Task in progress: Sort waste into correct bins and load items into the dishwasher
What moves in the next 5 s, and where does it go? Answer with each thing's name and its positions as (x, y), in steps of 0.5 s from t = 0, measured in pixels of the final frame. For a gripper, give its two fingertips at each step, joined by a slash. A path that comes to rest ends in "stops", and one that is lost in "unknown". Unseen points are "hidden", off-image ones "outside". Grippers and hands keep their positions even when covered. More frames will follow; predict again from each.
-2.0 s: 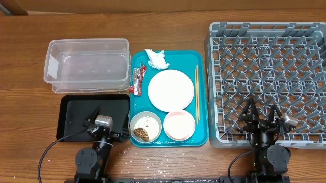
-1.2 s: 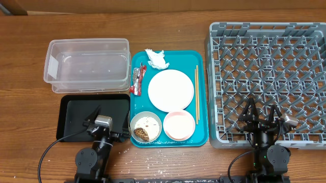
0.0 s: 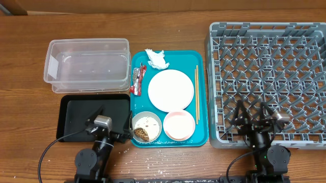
white cup: (179, 125) (179, 125) (179, 125) (179, 125) (179, 125) (178, 115) (176, 93) (182, 94) (198, 90) (234, 104) (227, 110)
robot's left gripper: (105, 106)/(131, 112) (112, 104)/(136, 115) (131, 92)/(152, 97) (155, 120)/(175, 127) (168, 121)/(171, 122) (156, 103)/(156, 103) (164, 90)/(164, 90) (165, 92)/(165, 92) (153, 93)/(166, 91) (138, 91)/(157, 89) (130, 96)/(152, 94)
robot's right gripper: (239, 101)/(260, 102) (234, 106)/(257, 103) (230, 83)/(253, 87) (226, 84)/(249, 89) (225, 88)/(248, 94) (224, 88)/(246, 94) (194, 104)/(200, 89) (177, 108)/(180, 93) (195, 101)/(206, 95) (230, 112)/(246, 116) (224, 107)/(248, 113)

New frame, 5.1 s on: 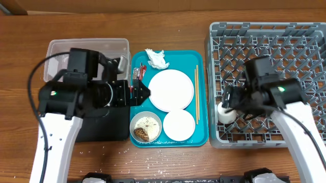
pink bowl: (179, 125) (179, 125) (178, 125) (191, 119) (247, 66) (289, 62) (273, 68) (269, 69) (270, 75) (270, 81) (270, 87)
robot's left gripper: (122, 96)/(147, 92) (62, 118)/(95, 104) (59, 120)/(92, 104) stops
robot's right gripper: (222, 99)/(245, 103) (187, 116)/(202, 111) (192, 123)/(195, 122) (199, 119)/(199, 119) (258, 76)/(258, 76) (297, 76)/(297, 77) (280, 79)/(280, 79) (277, 77)/(277, 77) (303, 84)/(303, 84) (292, 84)/(293, 84) (261, 79)/(272, 82)

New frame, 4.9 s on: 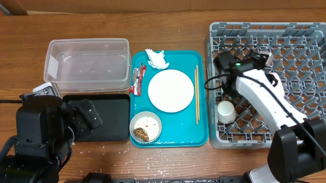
pink bowl: (271, 85) (267, 92) stops
pale pink plate: (171, 90) (171, 90) (171, 90) (163, 92) (169, 74) (264, 46) (297, 46) (288, 53) (281, 44) stops
robot's right gripper: (267, 81)/(277, 84) (191, 88)/(204, 87) (179, 109)/(187, 112) (186, 104)/(186, 105) (196, 76)/(196, 76) (293, 58)/(293, 58) (309, 65)/(309, 65) (290, 64)/(302, 67) (227, 69)/(244, 69) (183, 95)/(194, 94) (189, 97)/(198, 97)

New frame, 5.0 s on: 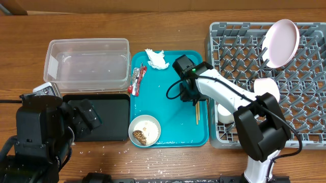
wooden chopstick: (196, 97) (190, 97) (191, 83) (210, 78) (221, 70) stops
wooden chopstick: (198, 93) (200, 93) (200, 93) (200, 93) (200, 93) (199, 93) (198, 92) (207, 84) (215, 76) (221, 70) (221, 70)
robot's right gripper: (189, 97)/(198, 97) (190, 99)/(191, 99) (192, 83)/(192, 83) (227, 66)/(227, 66) (200, 77)/(207, 77) (192, 88)/(199, 87) (194, 93)/(195, 93) (225, 52)/(225, 52) (216, 64)/(230, 63) (217, 94)/(248, 83) (255, 89)/(292, 87)

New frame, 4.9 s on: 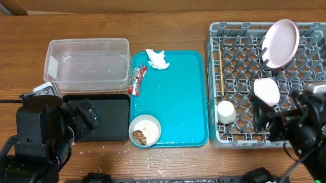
crumpled white napkin: (157, 59) (157, 59) (157, 59) (157, 59) hidden hidden hidden (98, 66) stops
red and silver wrapper: (137, 80) (137, 80) (137, 80) (137, 80) (137, 80) hidden (137, 80) (137, 80) (137, 80) (123, 71) (113, 66)
robot's left gripper: (59, 120)/(92, 104) (59, 120)/(92, 104) (59, 120)/(92, 104) (61, 120)/(94, 103) (139, 67)/(160, 64) (152, 62)/(167, 61) (124, 42)/(125, 42) (125, 52)/(145, 51) (138, 74)/(148, 76) (132, 49)/(132, 49) (125, 67)/(134, 66)
robot's right gripper: (253, 96)/(291, 91) (242, 101)/(271, 102) (236, 102)/(262, 102) stops

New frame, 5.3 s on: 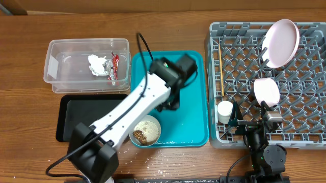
white cup: (226, 112) (226, 112) (226, 112) (226, 112) (226, 112) (226, 112) (226, 112) (226, 112) (225, 112) (219, 114) (205, 116)
pink bowl: (266, 93) (266, 93) (266, 93) (266, 93) (266, 93) (266, 93) (266, 93) (266, 93) (265, 93) (258, 92) (241, 92)
pale pink plate: (281, 44) (281, 44) (281, 44) (281, 44) (281, 44) (281, 44) (281, 44) (281, 44) (279, 44) (269, 43) (249, 41)
wooden chopstick: (221, 70) (221, 70) (221, 70) (221, 70) (221, 70) (221, 70) (221, 70) (221, 70) (220, 70) (212, 72) (195, 74)
wooden chopstick: (221, 70) (221, 70) (221, 70) (221, 70) (221, 70) (221, 70) (221, 70) (221, 70) (220, 70) (212, 72) (195, 74)
crumpled white napkin: (98, 66) (98, 66) (98, 66) (98, 66) (98, 66) (98, 66) (98, 66) (98, 66) (98, 66) (92, 66) (74, 68)
red and silver wrapper: (113, 68) (113, 68) (113, 68) (113, 68) (113, 68) (113, 68) (113, 68) (113, 68) (113, 68) (107, 68) (89, 71)
grey bowl: (145, 131) (145, 129) (138, 112) (124, 107) (109, 106) (106, 102) (142, 84) (206, 53) (235, 56) (221, 62) (203, 51)
brown food scrap: (140, 137) (140, 136) (136, 119) (118, 121) (98, 130) (98, 130) (98, 130) hidden (96, 130) (95, 130) hidden
white rice: (146, 132) (146, 130) (139, 113) (123, 116) (106, 124) (106, 124) (106, 124) (105, 123) (102, 122) (96, 123) (83, 125)
teal tray: (170, 99) (170, 99) (170, 99) (170, 99) (170, 99) (170, 99) (170, 99) (170, 99) (169, 99) (162, 100) (146, 102)
grey dishwasher rack: (271, 85) (271, 85) (271, 85) (271, 85) (271, 85) (271, 85) (271, 85) (271, 85) (270, 85) (264, 84) (251, 84)
clear plastic bin: (88, 65) (88, 65) (88, 65) (88, 65) (88, 65) (88, 65) (88, 65) (88, 65) (87, 65) (81, 65) (62, 67)
black tray: (94, 118) (94, 118) (94, 118) (94, 118) (94, 118) (94, 118) (94, 118) (94, 118) (93, 118) (87, 119) (73, 121)
robot's left gripper: (152, 103)/(165, 104) (158, 131)/(161, 131) (163, 118)/(163, 118) (127, 106)/(127, 106) (112, 107)/(112, 107) (110, 104)/(110, 104) (131, 104)/(131, 104) (218, 55)/(218, 55) (244, 61)/(244, 61) (224, 64)/(235, 60) (184, 52)/(204, 52)

